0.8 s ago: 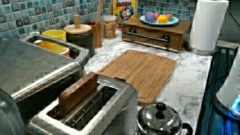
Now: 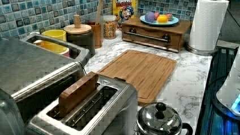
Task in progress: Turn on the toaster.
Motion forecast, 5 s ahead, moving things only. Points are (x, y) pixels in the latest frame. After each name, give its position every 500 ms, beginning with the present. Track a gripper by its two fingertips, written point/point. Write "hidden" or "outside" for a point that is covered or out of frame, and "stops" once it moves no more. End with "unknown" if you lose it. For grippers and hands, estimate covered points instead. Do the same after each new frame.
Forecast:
brown wooden toast slice: (79, 95) (79, 95) (79, 95) (79, 95) (79, 95) (79, 95) (79, 95) (79, 97) (79, 101) (79, 103) (79, 104)
black robot gripper: outside (113, 16)/(114, 15) (119, 29)/(121, 28) (121, 39)/(123, 37) (123, 49)/(125, 47) (126, 58)/(127, 57) (125, 71)/(127, 69) (122, 83)/(124, 81) (121, 89)/(122, 87) (120, 90)/(122, 88) (119, 91)/(120, 89)

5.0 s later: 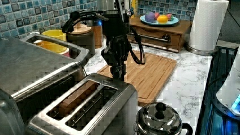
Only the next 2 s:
brown wooden toast slice: (79, 104) (78, 110) stops
black robot gripper: (119, 91)/(120, 89) (118, 99)/(120, 97) stops

